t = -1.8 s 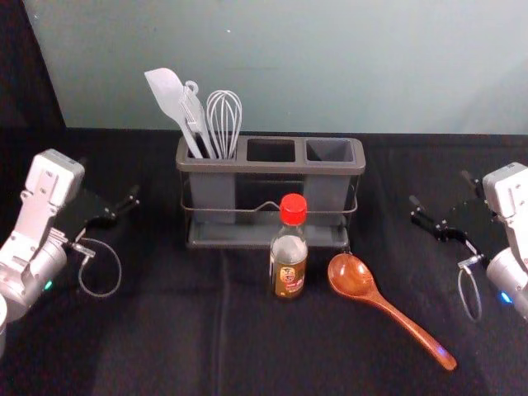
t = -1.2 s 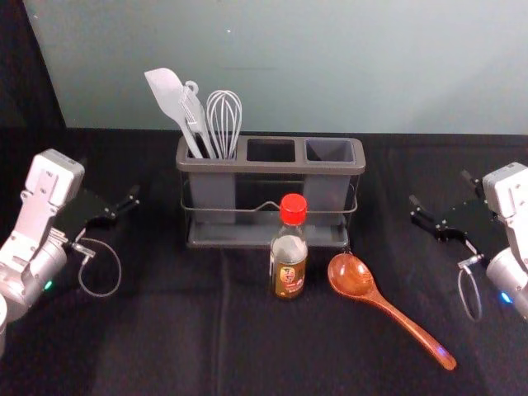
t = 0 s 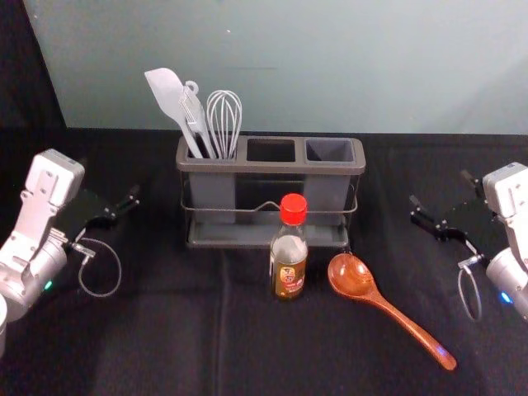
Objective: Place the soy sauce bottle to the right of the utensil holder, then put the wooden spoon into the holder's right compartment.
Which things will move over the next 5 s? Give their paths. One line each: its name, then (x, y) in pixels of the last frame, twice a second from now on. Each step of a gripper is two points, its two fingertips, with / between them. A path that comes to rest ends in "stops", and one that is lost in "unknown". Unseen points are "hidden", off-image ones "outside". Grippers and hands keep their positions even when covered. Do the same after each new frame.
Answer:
robot's right gripper: (413, 202)/(460, 177) (413, 203)/(461, 178) (401, 237)/(447, 207) (363, 291)/(399, 254) (359, 298)/(389, 259) (356, 294)/(386, 256) (354, 299)/(384, 261) (342, 288)/(374, 252) (331, 287)/(362, 253) (328, 288)/(359, 254) (327, 292)/(356, 258)

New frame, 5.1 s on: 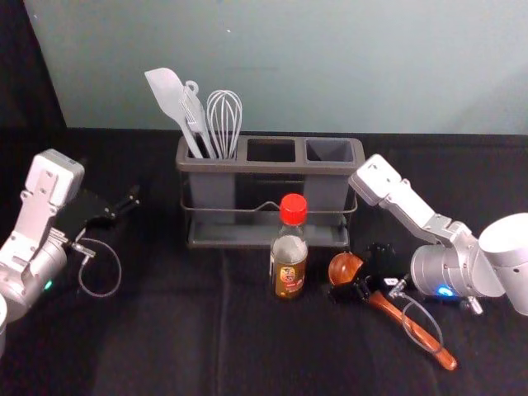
wooden spoon: (387, 307) (391, 303) (405, 288) (412, 232) (418, 202) (420, 193) (410, 183) (384, 128) (355, 73) (334, 54) (324, 89)
robot's right gripper: (327, 293)/(357, 258) (331, 285)/(357, 256) (350, 265)/(377, 233) (363, 205)/(398, 170) (379, 160)/(424, 127) (378, 162)/(424, 128) (374, 162)/(419, 128) (341, 95)/(386, 58) (312, 26)/outside (295, 16)/outside (285, 52)/(327, 19)

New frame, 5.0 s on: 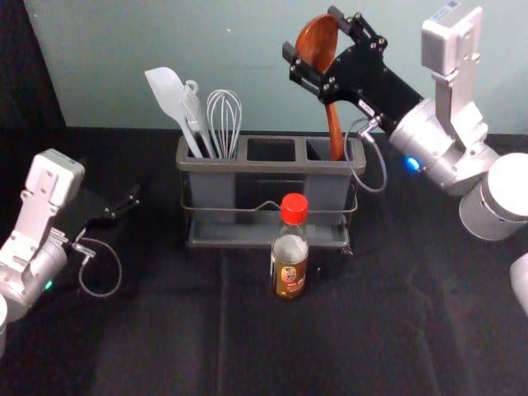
wooden spoon: (324, 89) (320, 118) (319, 136) (318, 151) stops
robot's right gripper: (285, 52)/(327, 19) (282, 86)/(320, 53) (283, 94)/(327, 58) (295, 84)/(343, 48) (317, 103)/(368, 65) (318, 131)/(369, 94) (299, 185)/(342, 149) (286, 221)/(327, 183) (283, 224)/(324, 186) (277, 225)/(319, 188) (270, 220)/(311, 184)

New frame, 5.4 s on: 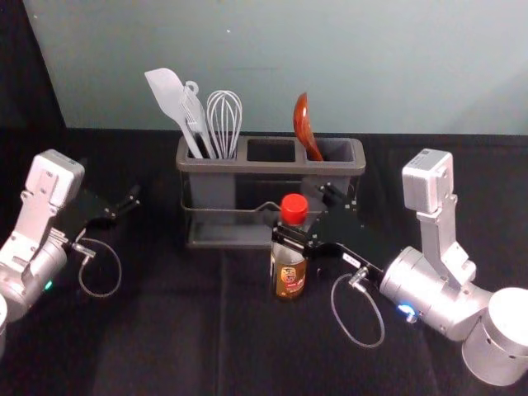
soy sauce bottle with red cap: (290, 248) (291, 247) (310, 241) (365, 232) (401, 218) (397, 197) (384, 187) (379, 186) (377, 189) (376, 192) (376, 194)
robot's right gripper: (265, 217)/(301, 187) (272, 210)/(291, 194) (294, 201)/(311, 187) (347, 194)/(365, 182) (402, 176)/(420, 166) (389, 153)/(406, 144) (377, 144)/(394, 136) (372, 142)/(389, 134) (365, 144)/(394, 132) (372, 130)/(419, 112) (442, 101)/(499, 90)

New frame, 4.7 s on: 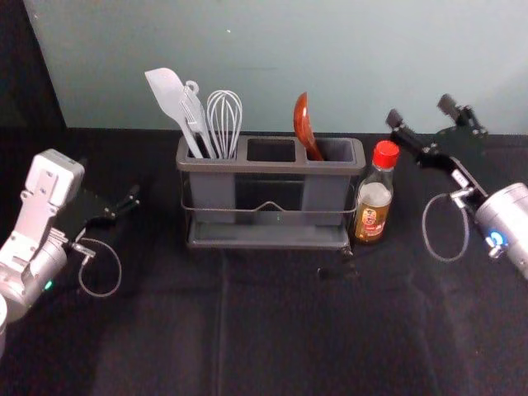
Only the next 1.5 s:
robot's right gripper: (391, 118)/(440, 102) (461, 122)/(519, 110) (442, 179)/(495, 158) (441, 178)/(493, 157)

